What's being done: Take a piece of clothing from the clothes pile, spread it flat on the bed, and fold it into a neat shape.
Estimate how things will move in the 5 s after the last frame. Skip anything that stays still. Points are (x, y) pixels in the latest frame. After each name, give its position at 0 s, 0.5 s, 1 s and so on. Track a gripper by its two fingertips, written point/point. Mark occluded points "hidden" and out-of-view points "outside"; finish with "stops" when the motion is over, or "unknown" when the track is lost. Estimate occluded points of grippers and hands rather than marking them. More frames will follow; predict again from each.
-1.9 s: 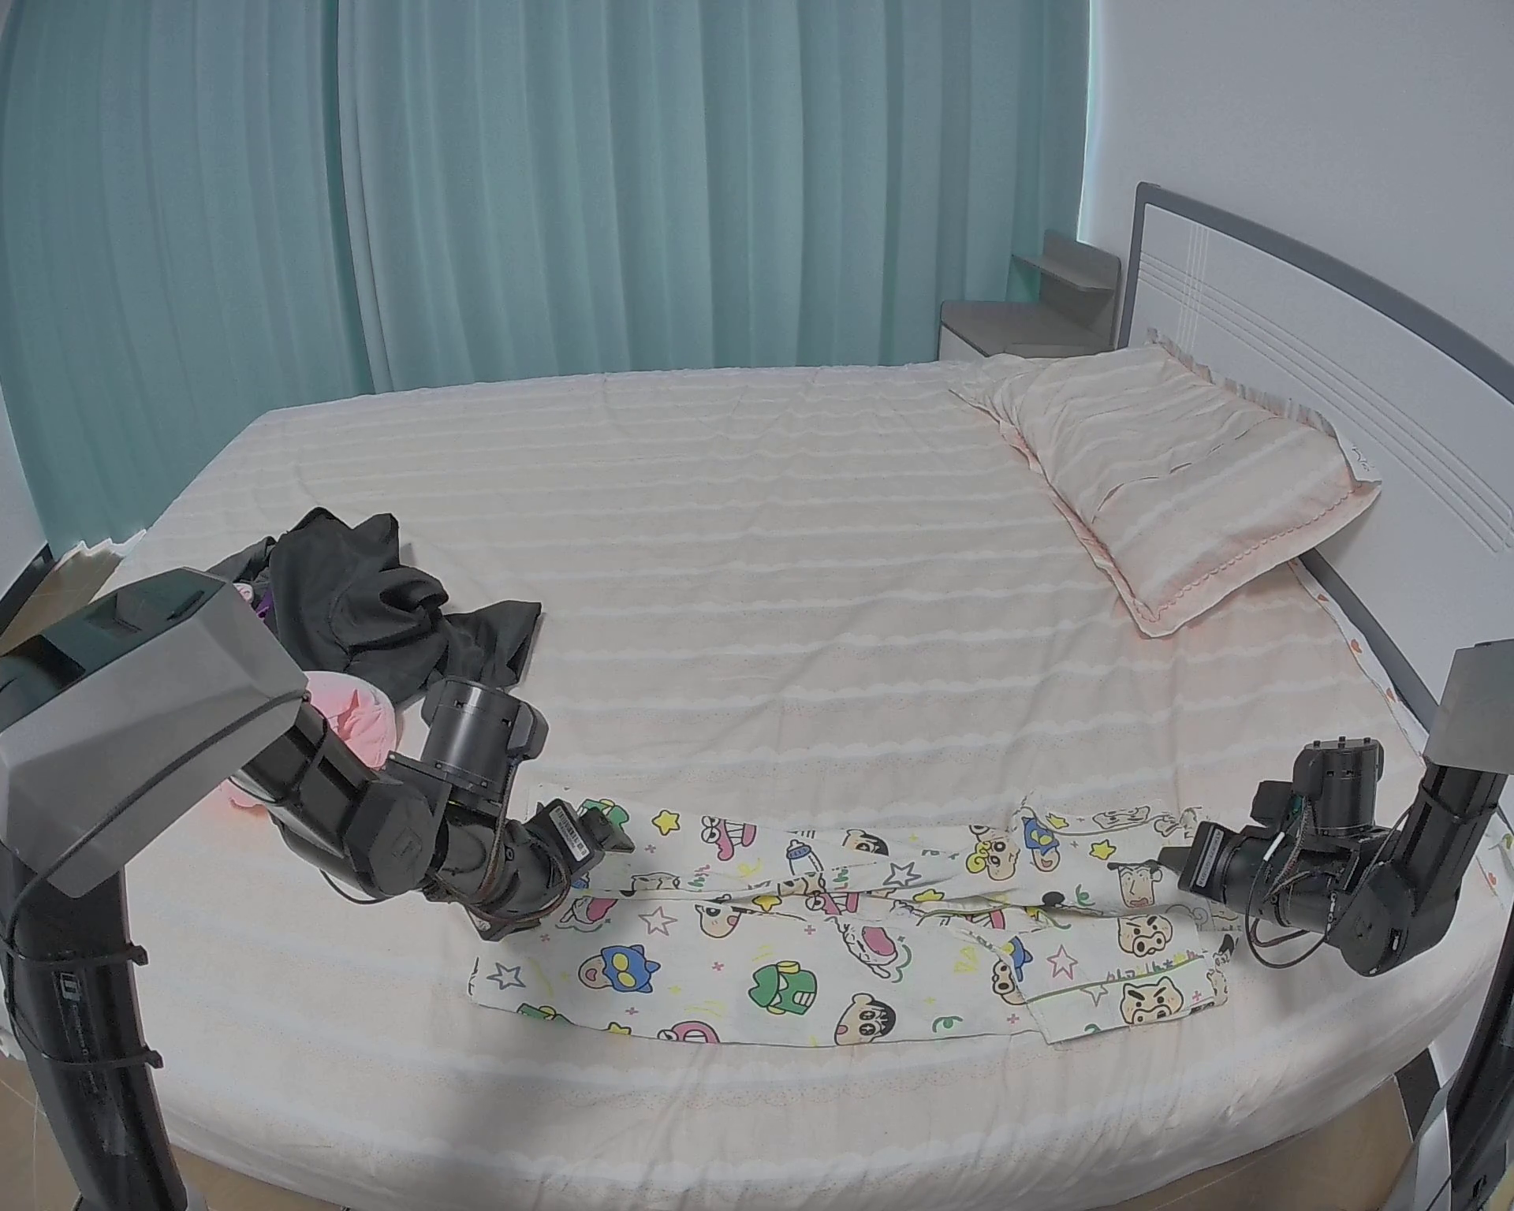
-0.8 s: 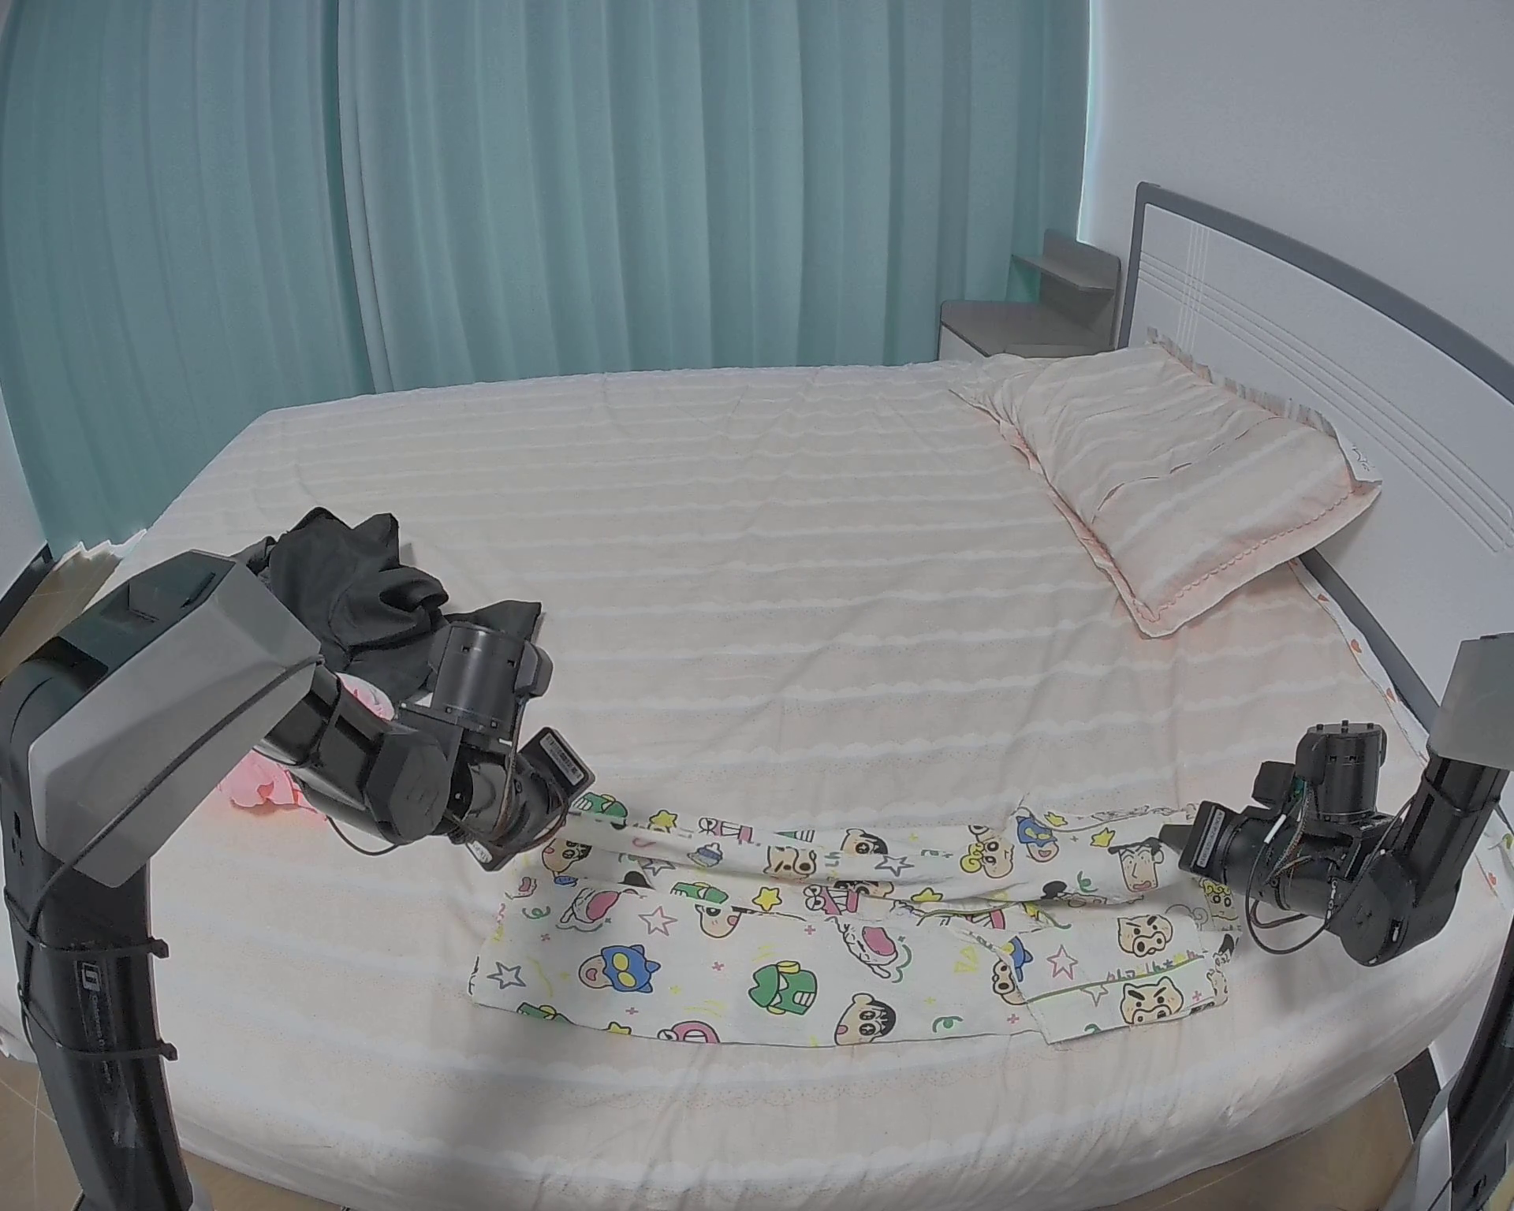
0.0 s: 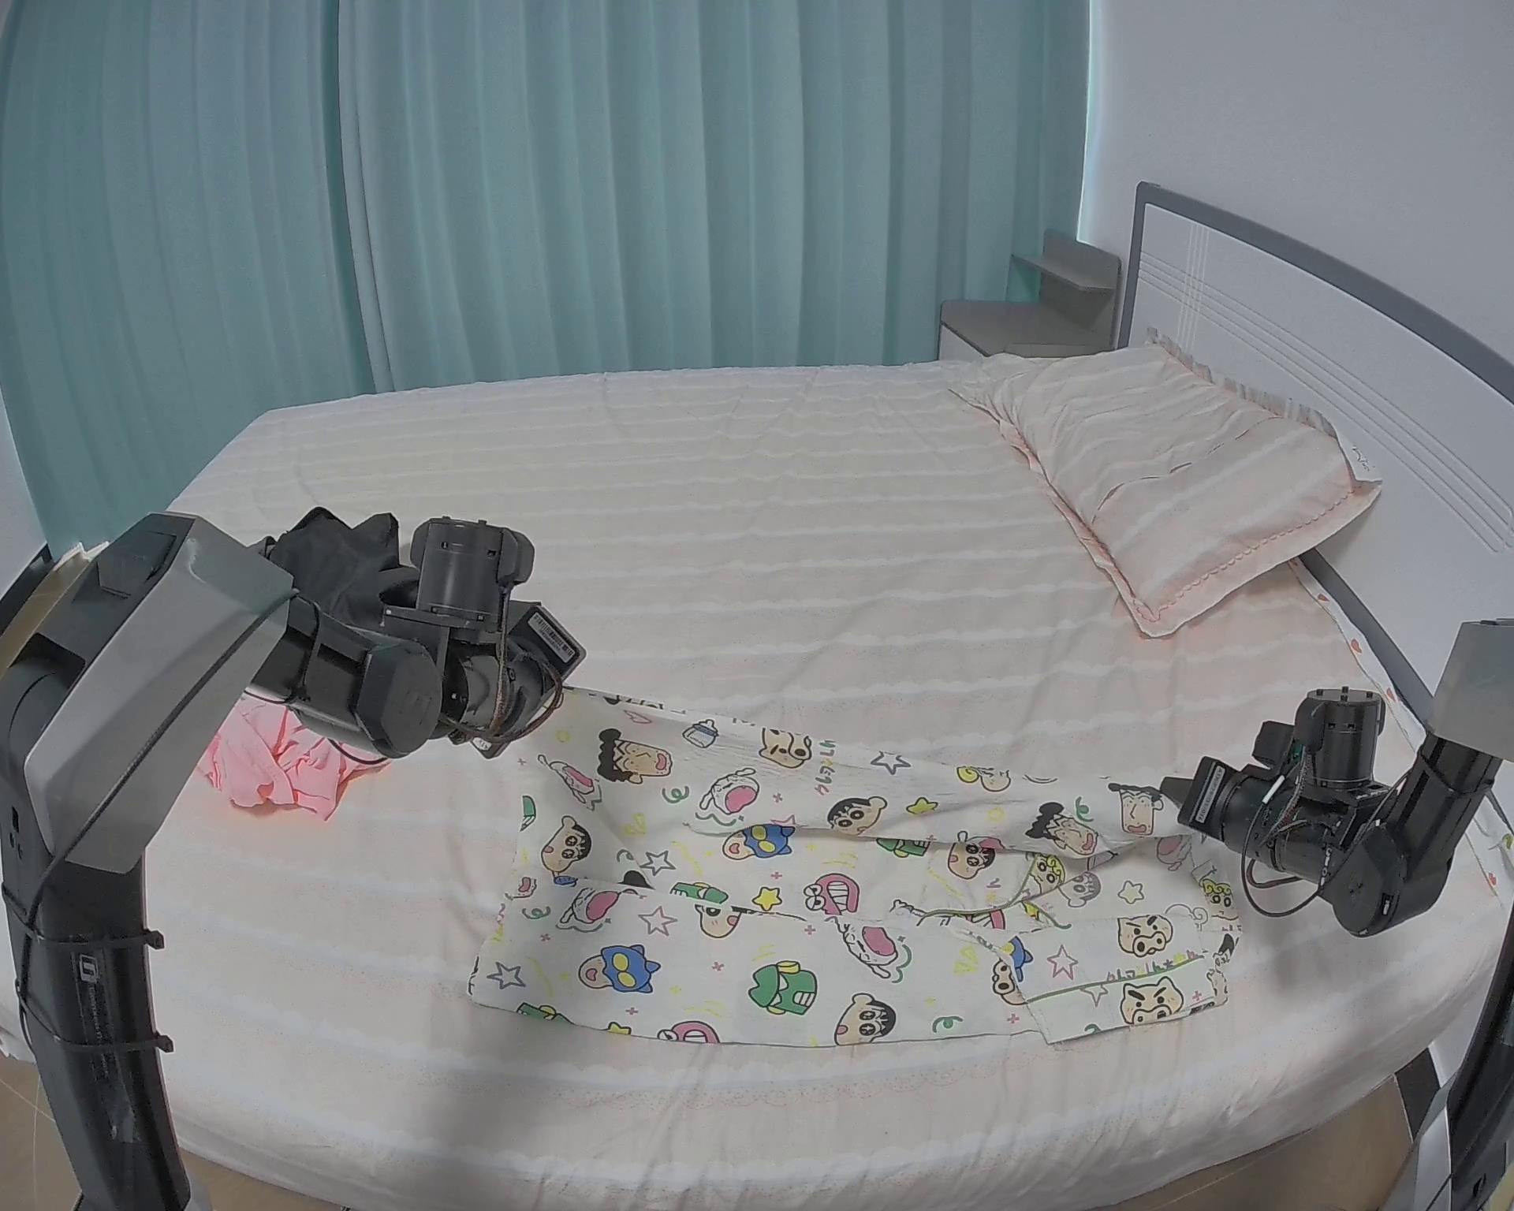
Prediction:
white cartoon-print garment: (828, 889) (845, 911) (852, 925) stops
robot's left gripper: (550, 683)/(553, 679) (541, 779)/(545, 776) (550, 842)/(554, 839) (513, 901)/(585, 843) (476, 873)/(559, 799) (476, 865)/(573, 836) (508, 889)/(601, 875) (485, 876)/(576, 858) (508, 866)/(599, 849) (524, 880)/(614, 865) (573, 887)/(579, 886)
robot's right gripper: (1166, 784)/(1169, 786) (1167, 831)/(1170, 832) (1165, 887)/(1168, 887) (1147, 898)/(1187, 906) (1188, 837)/(1260, 864) (1158, 898)/(1231, 944) (1106, 947)/(1185, 988) stops

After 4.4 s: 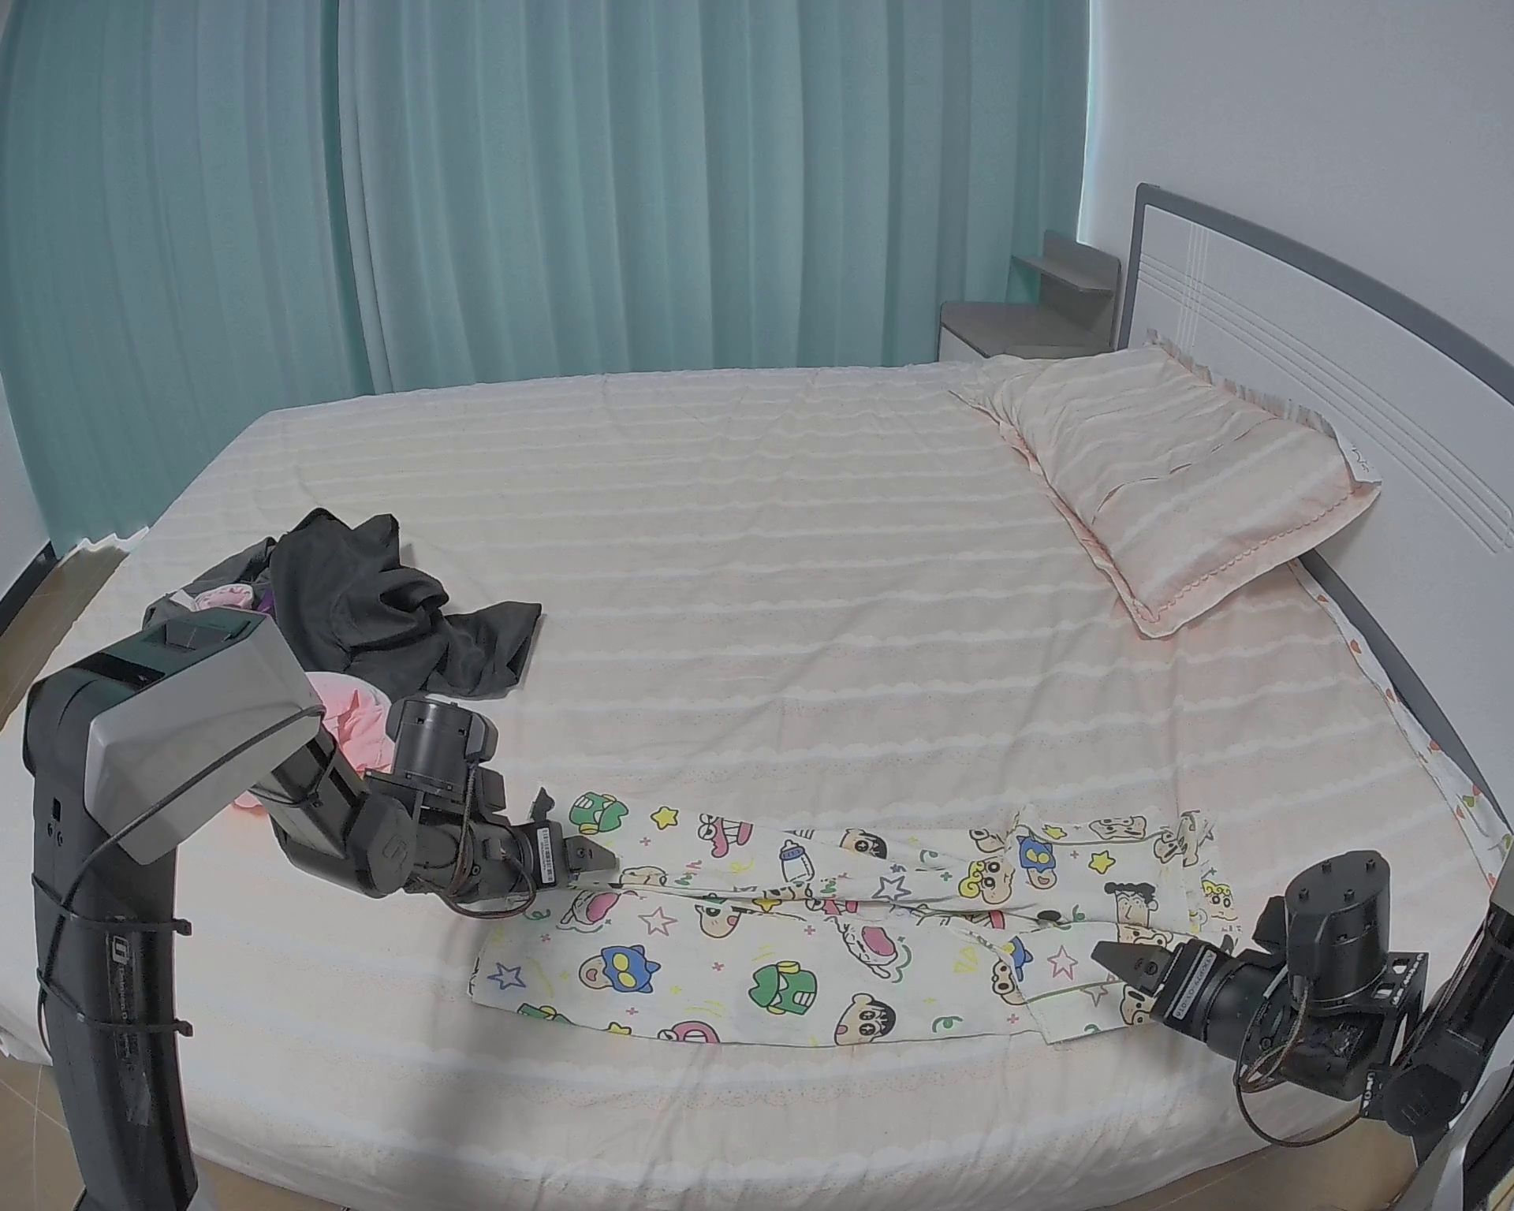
white cartoon-print garment: (852, 927) (849, 927) (821, 921) (733, 912) (571, 896) (532, 894) (602, 898) (663, 908) (676, 911) stops
robot's left gripper: (521, 881)/(612, 866) (575, 887)/(581, 886) (534, 864)/(540, 863) (435, 826)/(440, 824) (251, 766)/(254, 762) (239, 720)/(243, 716) (466, 732)/(473, 729) (733, 795)/(741, 791) (772, 800)/(789, 791) (701, 847)/(812, 786) (596, 852)/(704, 759)

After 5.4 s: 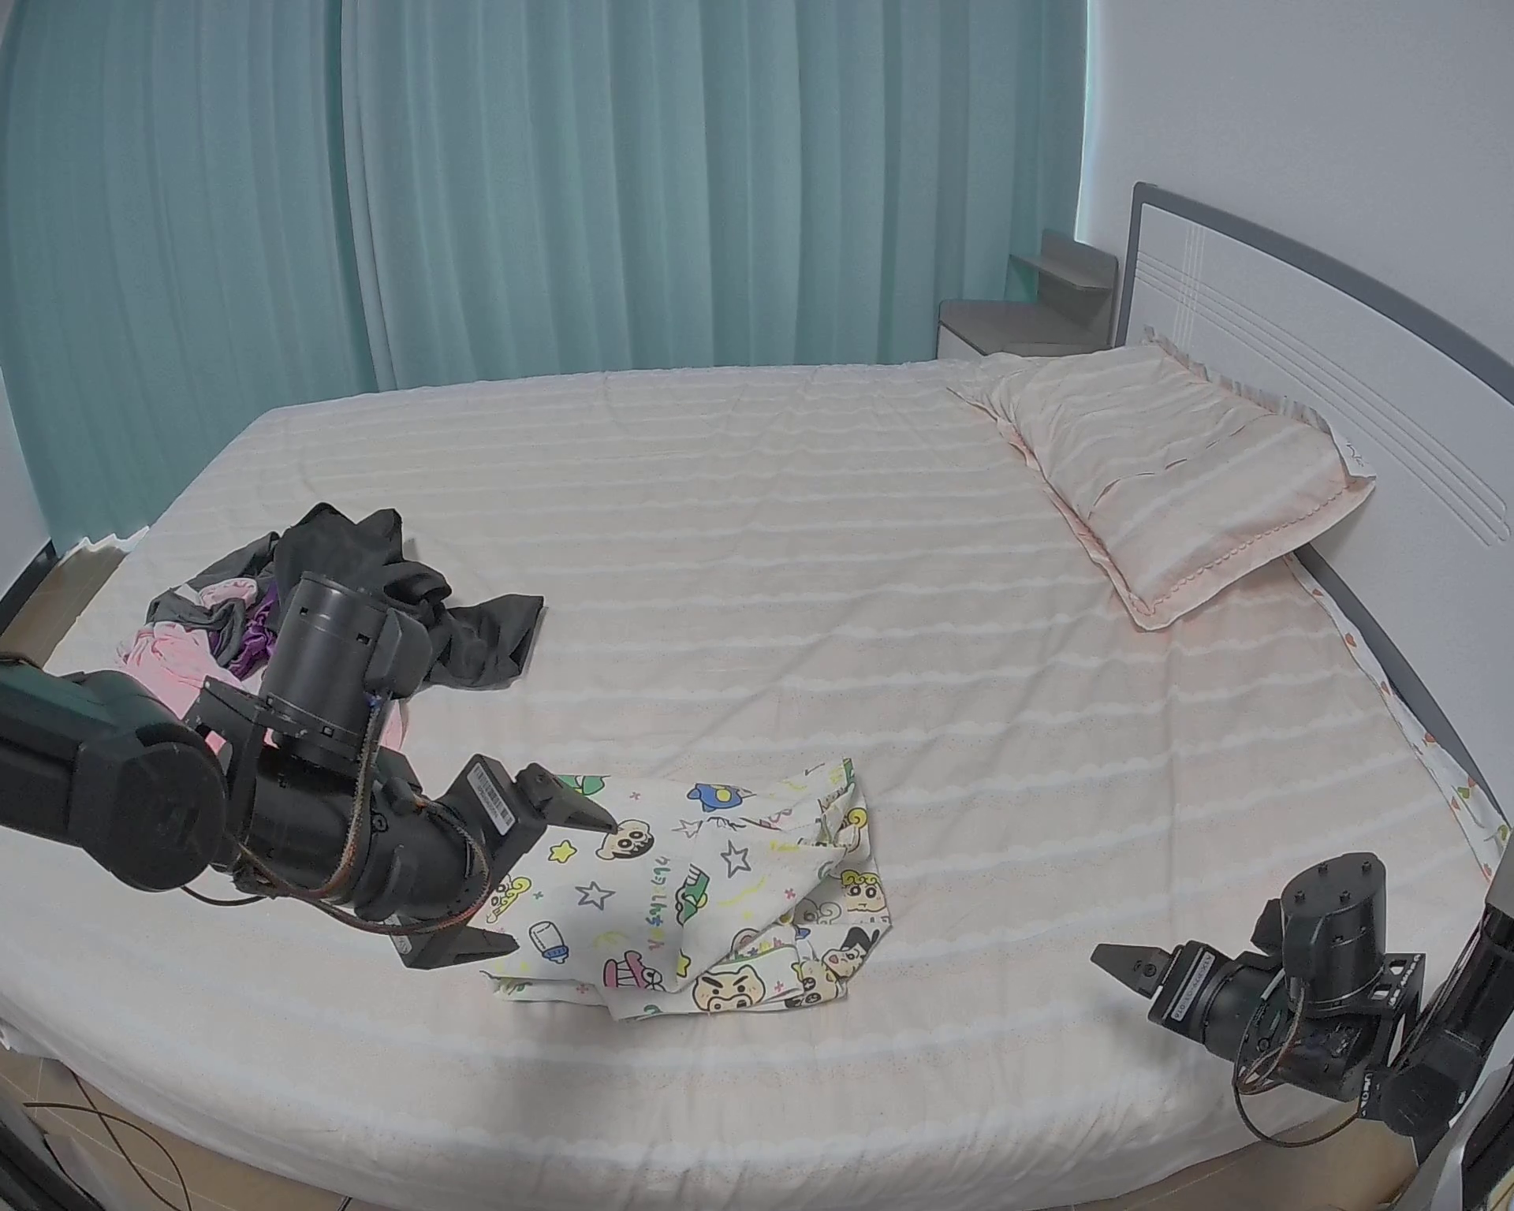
white cartoon-print garment: (681, 892) (679, 870) (731, 871) (833, 873) (856, 906) (859, 930) (859, 930) (864, 931) stops
robot's left gripper: (516, 939)/(611, 829) (507, 903)/(581, 778) (484, 881)/(548, 752) (488, 894)/(552, 768) (505, 918)/(570, 793) (514, 930)/(581, 808) (522, 941)/(592, 822) (525, 947)/(595, 829) (530, 954)/(602, 837) (534, 957)/(607, 840) (544, 982)/(620, 868)
robot's right gripper: (1101, 952)/(1180, 995) (1102, 942)/(1180, 986) (1096, 869)/(1176, 911) (1060, 772)/(1146, 811) (991, 749)/(1083, 765) (904, 840)/(996, 804) (873, 891)/(960, 833) (955, 891)/(959, 888) (1035, 966)/(1039, 963) (1021, 982)/(1089, 933) (1075, 927)/(1156, 897)

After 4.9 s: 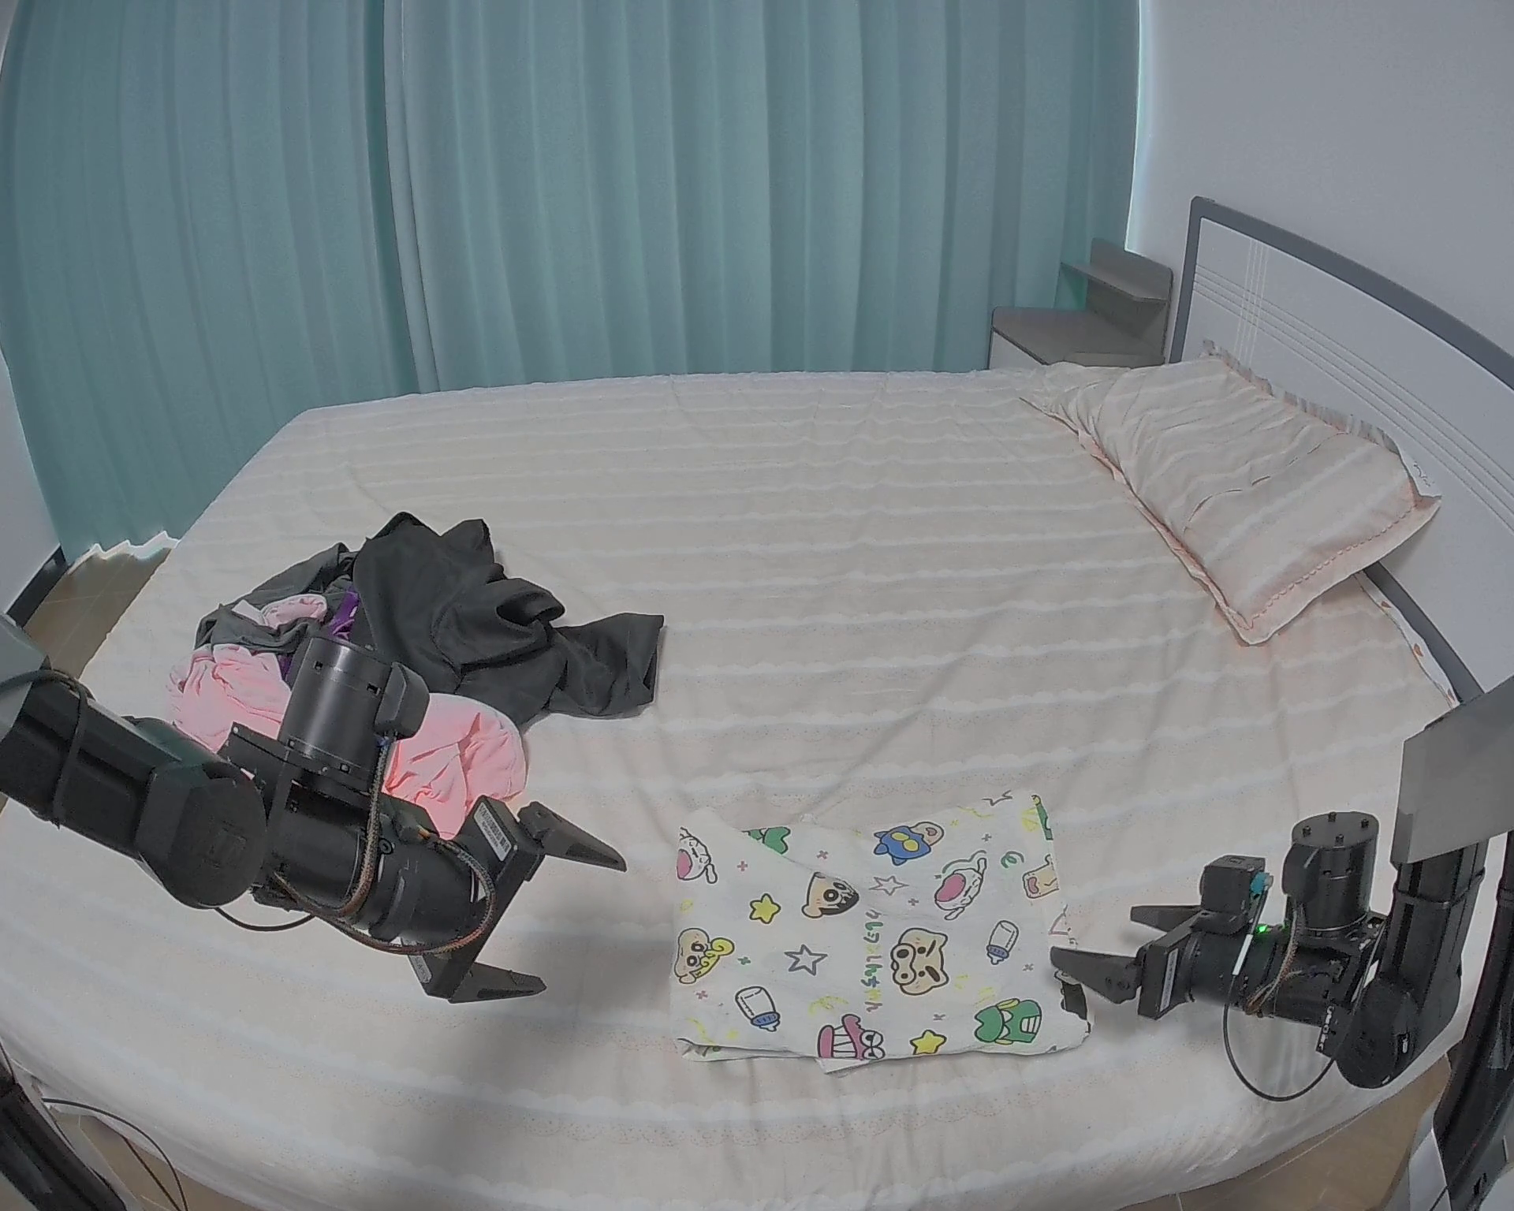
robot's right gripper: (1056, 951)/(1135, 914) (1052, 848)/(1141, 835) (937, 846)/(1027, 852) (980, 782)/(1060, 799) (999, 802)/(1034, 808) (1050, 781)/(1053, 782) (1040, 773)/(1078, 784) (1041, 853)/(1117, 870) (1007, 978)/(1085, 973) (1044, 1010)/(1060, 1008) (1066, 1021)/(1077, 1020)

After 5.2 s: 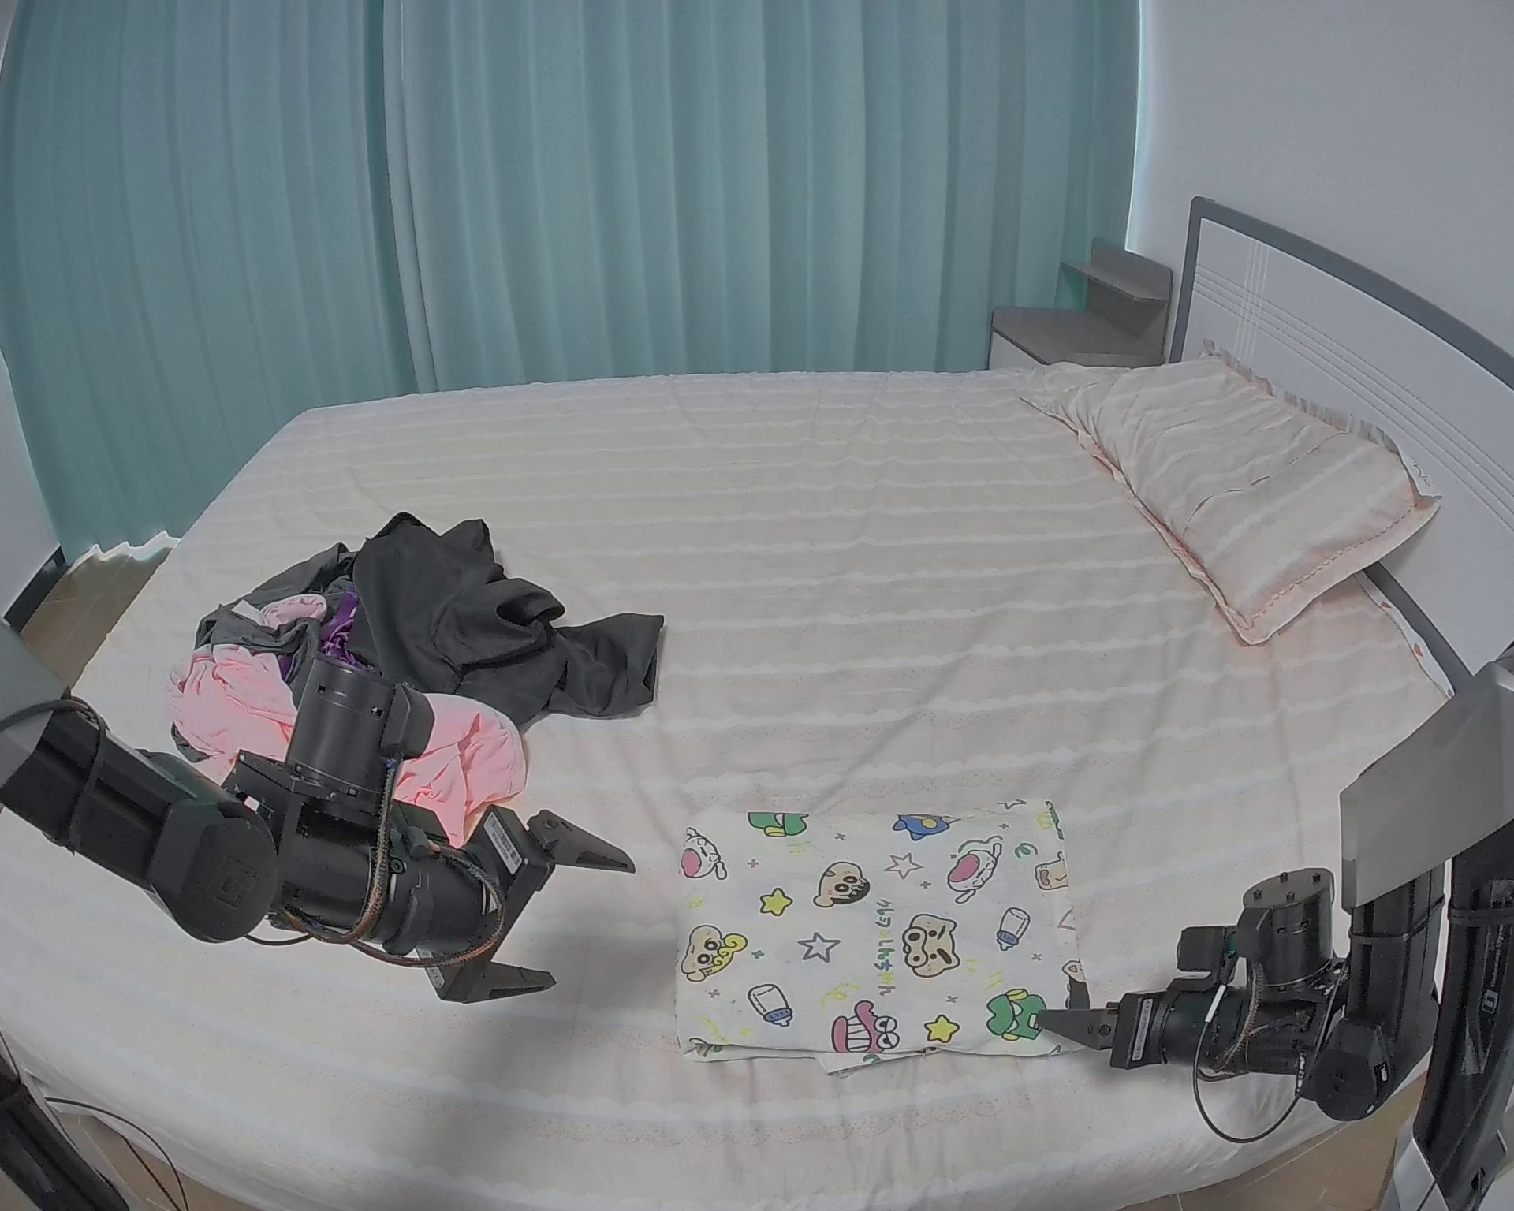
white cartoon-print garment: (882, 934) (882, 934) (882, 934) (880, 936) (871, 944) (861, 951) (845, 963) (829, 972) (821, 977) (816, 984) (814, 989)
robot's left gripper: (553, 976)/(629, 868) (602, 942)/(698, 875) (676, 935)/(777, 897) (706, 920)/(763, 898) (716, 924)/(726, 919) (699, 932)/(710, 928) (671, 947)/(681, 941) (644, 957)/(655, 951) (636, 955)/(646, 949) (600, 981)/(675, 934) (569, 975)/(645, 910)
robot's right gripper: (1044, 1015)/(1110, 1008) (1018, 924)/(1091, 935) (976, 917)/(1046, 930) (975, 926)/(1016, 932) (992, 930)/(996, 930) (982, 932)/(986, 933) (978, 927)/(982, 927) (964, 935)/(968, 936) (962, 935)/(966, 935) (945, 941)/(1002, 945) (992, 1008)/(1065, 1008)

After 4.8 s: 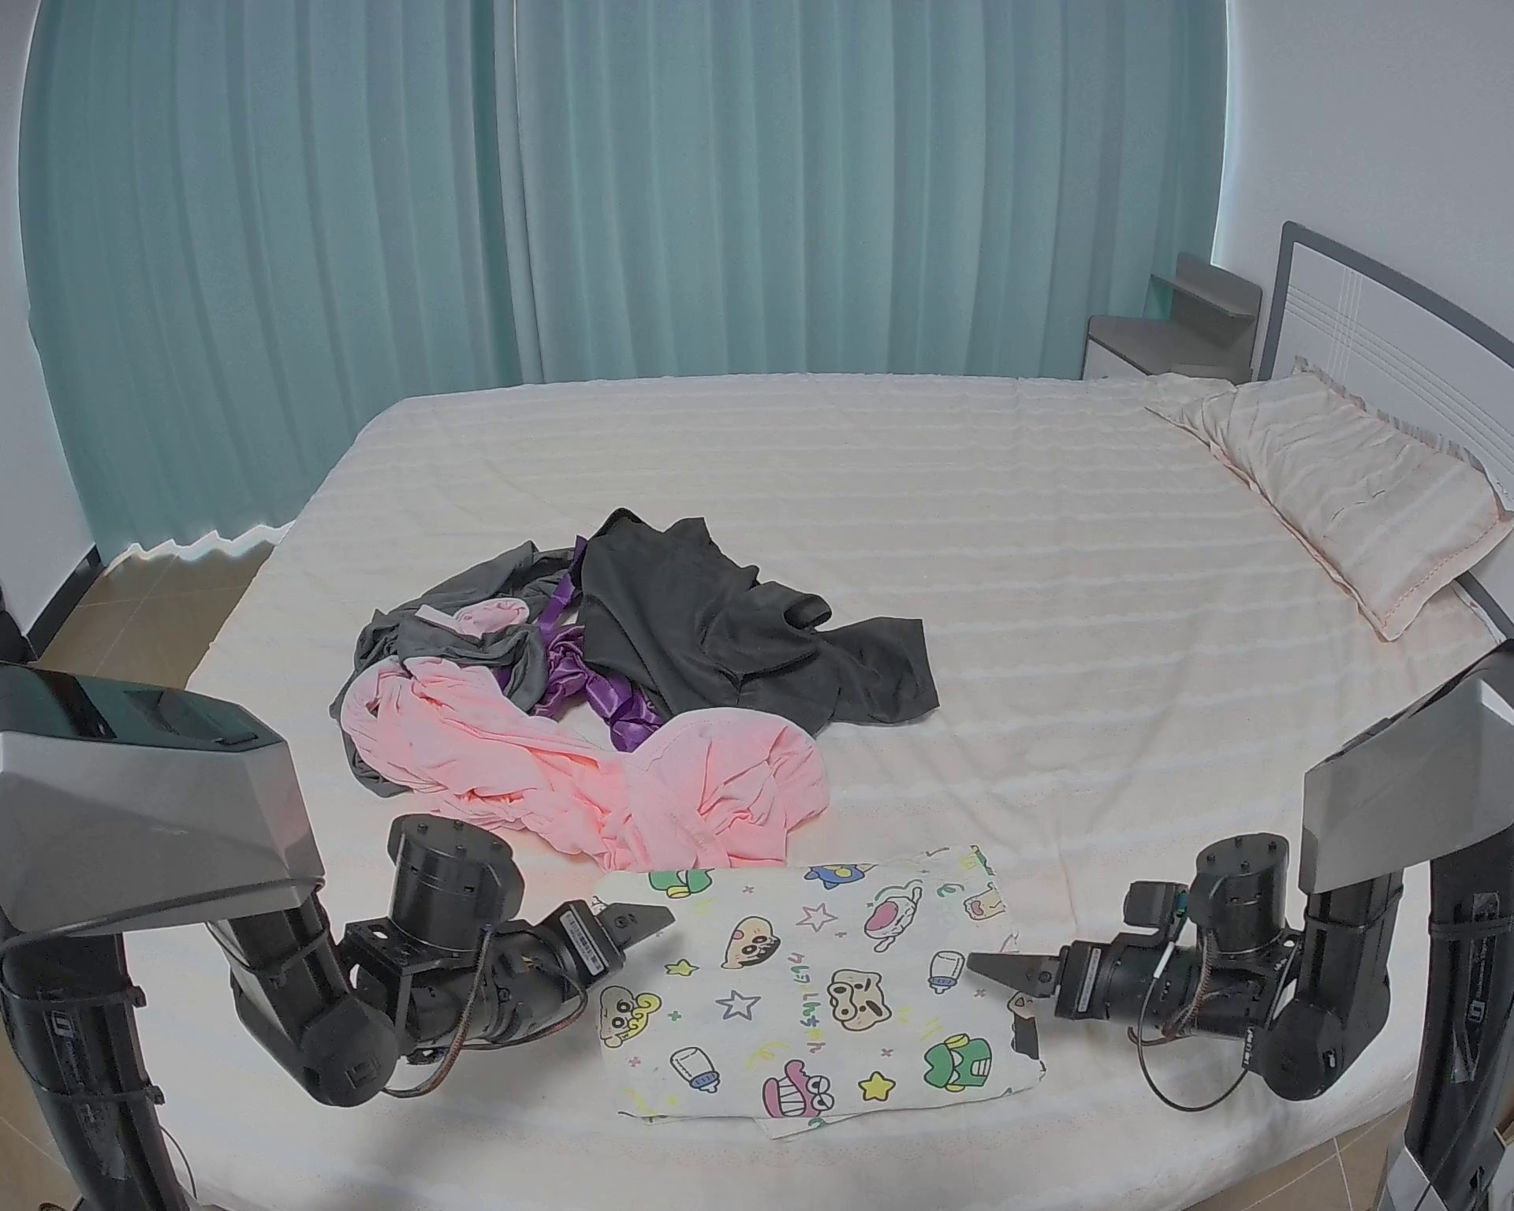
robot's left gripper: (583, 978)/(666, 918) (553, 971)/(625, 903) (553, 971)/(625, 903) (554, 974)/(626, 906) (554, 974)/(626, 906) (558, 971)/(628, 901) (558, 970)/(627, 899) (558, 970)/(627, 899) (511, 904)/(574, 825) (296, 793)/(356, 714) (60, 834)/(120, 809)
robot's right gripper: (973, 957)/(1044, 962) (978, 1053)/(1046, 1041) (1022, 1056)/(1025, 1056) (1046, 1065)/(1057, 1062) (996, 963)/(1073, 956) (940, 842)/(1014, 864) (971, 857)/(975, 858) (986, 850)/(998, 854) (1047, 764)/(1117, 800) (1255, 726)/(1312, 758) (1377, 902)/(1430, 888)

